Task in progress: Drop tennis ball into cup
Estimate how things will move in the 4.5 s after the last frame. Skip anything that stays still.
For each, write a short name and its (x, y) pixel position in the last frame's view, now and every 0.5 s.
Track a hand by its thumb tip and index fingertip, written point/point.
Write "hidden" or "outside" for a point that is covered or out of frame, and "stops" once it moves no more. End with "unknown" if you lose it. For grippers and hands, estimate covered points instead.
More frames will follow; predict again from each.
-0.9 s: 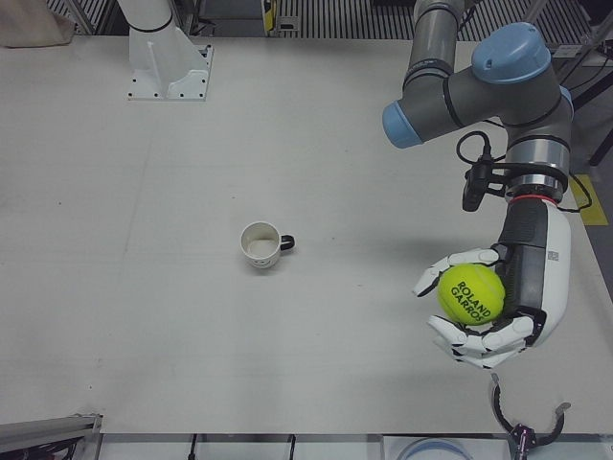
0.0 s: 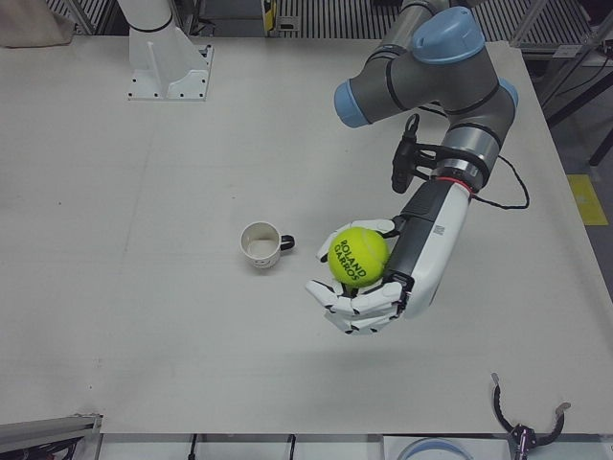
yellow tennis ball: (358, 257) (317, 234) (277, 210) (255, 202) (250, 204) (249, 210) (255, 222) (259, 232) (260, 240) (261, 248)
white robot hand: (319, 258)/(307, 285) (290, 229)/(271, 256) (261, 200)/(234, 226) (243, 187)/(215, 227) (234, 185)/(210, 251) (229, 187)/(208, 267) (229, 195)/(210, 268) (251, 208)/(250, 289) (306, 230)/(345, 338) (360, 252)/(439, 388)

